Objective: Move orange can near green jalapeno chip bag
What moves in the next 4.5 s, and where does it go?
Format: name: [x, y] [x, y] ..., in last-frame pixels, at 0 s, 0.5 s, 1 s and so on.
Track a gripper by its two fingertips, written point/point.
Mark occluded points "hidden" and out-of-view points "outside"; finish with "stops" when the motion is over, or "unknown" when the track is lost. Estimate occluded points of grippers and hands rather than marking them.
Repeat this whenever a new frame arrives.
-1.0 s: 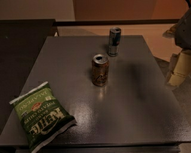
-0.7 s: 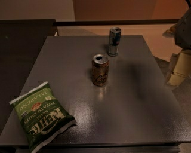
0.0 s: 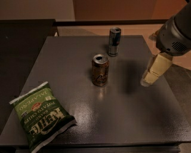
orange soda can: [100, 70] [100, 70] [100, 70] [100, 70] [100, 69] [95, 69] [84, 72] [75, 75] [70, 81] [69, 84]
robot gripper: [144, 84]/[150, 37] [125, 81]/[135, 40] [110, 81]/[120, 44] [101, 79]/[109, 47] [96, 74]/[101, 52] [90, 71]/[93, 56] [79, 73]/[81, 57] [70, 77]/[71, 60] [64, 83]/[64, 66] [63, 85]/[64, 69]

